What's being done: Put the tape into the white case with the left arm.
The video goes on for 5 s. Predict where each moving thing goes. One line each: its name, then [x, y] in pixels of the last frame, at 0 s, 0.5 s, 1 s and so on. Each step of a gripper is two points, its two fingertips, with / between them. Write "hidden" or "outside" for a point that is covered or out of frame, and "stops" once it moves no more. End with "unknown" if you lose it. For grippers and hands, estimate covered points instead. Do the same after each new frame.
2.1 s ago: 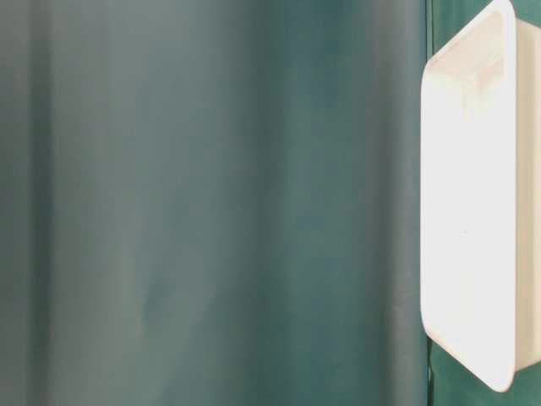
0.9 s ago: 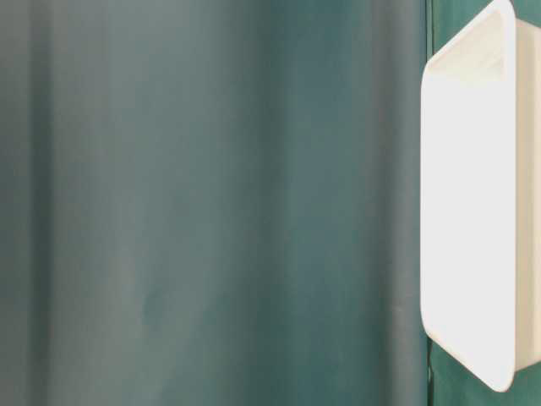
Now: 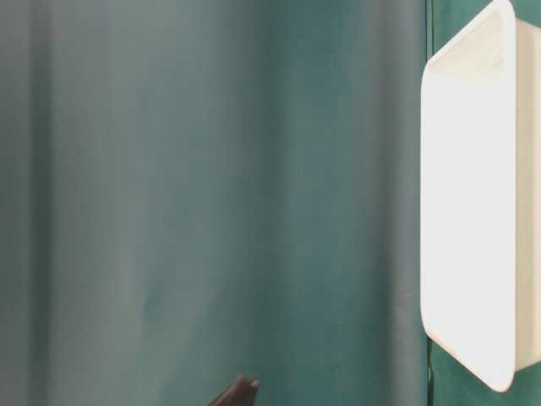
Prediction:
robot's left gripper: [236, 387]/outside [284, 349]/[281, 404] [271, 341]/[263, 394] [276, 342]/[269, 396] [352, 304]/[372, 355] [388, 282]/[420, 324] [426, 241]/[474, 276] [510, 179]/outside outside outside outside

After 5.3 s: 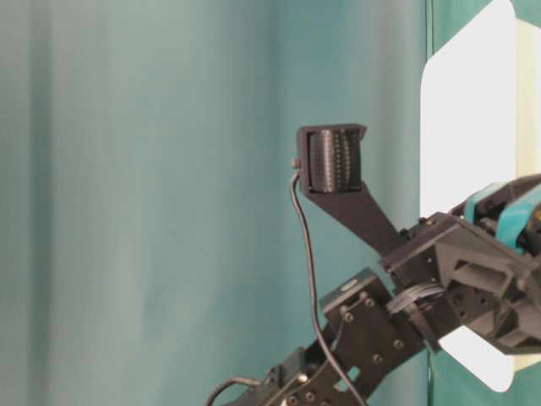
white tape roll: hidden [495, 196] [468, 153] [452, 94] [456, 79] [490, 109] [500, 118] stops
robot's left gripper: outside [471, 180]/[488, 182] [408, 148]/[422, 149] [414, 95]/[426, 88] [424, 82]/[437, 75] [400, 115]/[439, 97] [342, 131]/[381, 128] [277, 209]/[297, 229] [297, 331]/[312, 399] outside outside

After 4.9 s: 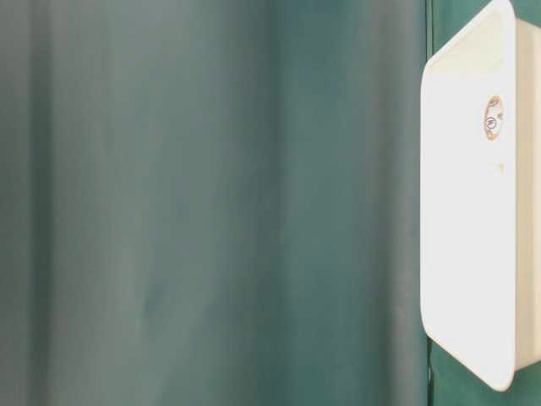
blue tape roll: hidden hidden hidden hidden hidden hidden hidden hidden [451, 342] [455, 299] [477, 296]
robot's left gripper: outside outside outside outside outside outside outside [494, 401]/outside [423, 331]/[436, 336] [431, 300]/[442, 297] [437, 296]/[454, 293]

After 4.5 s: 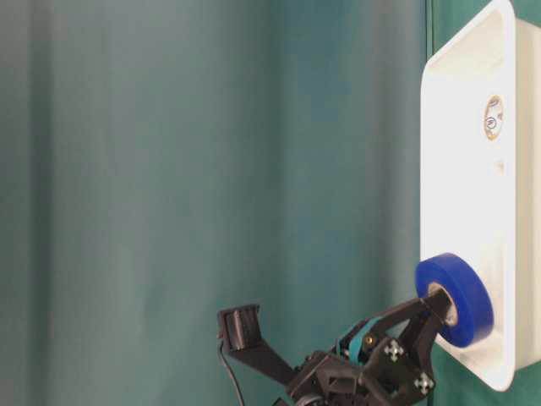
blue tape roll: [455, 299] [477, 296] [499, 293] stops
robot's left gripper: [431, 300]/[442, 298] [437, 296]/[453, 292] [414, 320]/[449, 314] [359, 352]/[393, 372] outside outside outside outside outside [392, 336]/[430, 378] [420, 254]/[466, 273]

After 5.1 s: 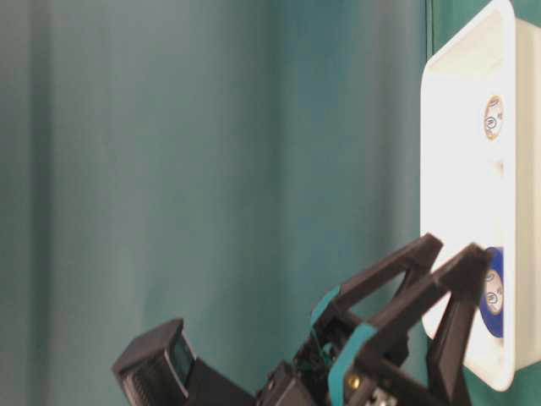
robot's left gripper: [421, 243]/[468, 260] [431, 178]/[481, 177] [431, 136]/[480, 122] [474, 93]/[537, 68] [514, 43]/outside outside outside outside outside outside [415, 64]/[429, 60]

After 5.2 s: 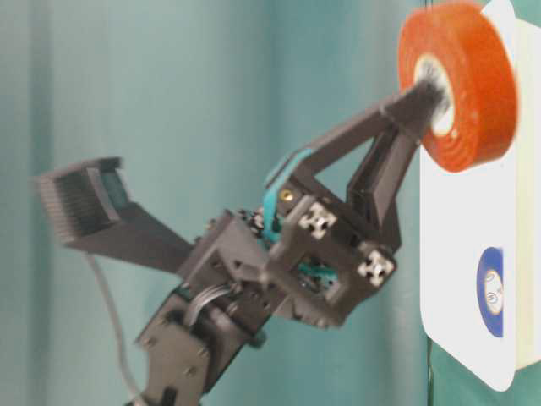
red tape roll: [457, 86] [428, 151] [474, 175] [481, 188] [496, 198] stops
robot's left gripper: [394, 95]/[406, 92] [387, 157]/[397, 153] [438, 182]/[450, 178] [441, 192]/[453, 188] [420, 185]/[458, 173] [348, 188]/[384, 196] [287, 254]/[319, 309] [285, 277]/[310, 338] [334, 315]/outside [440, 361]/outside outside

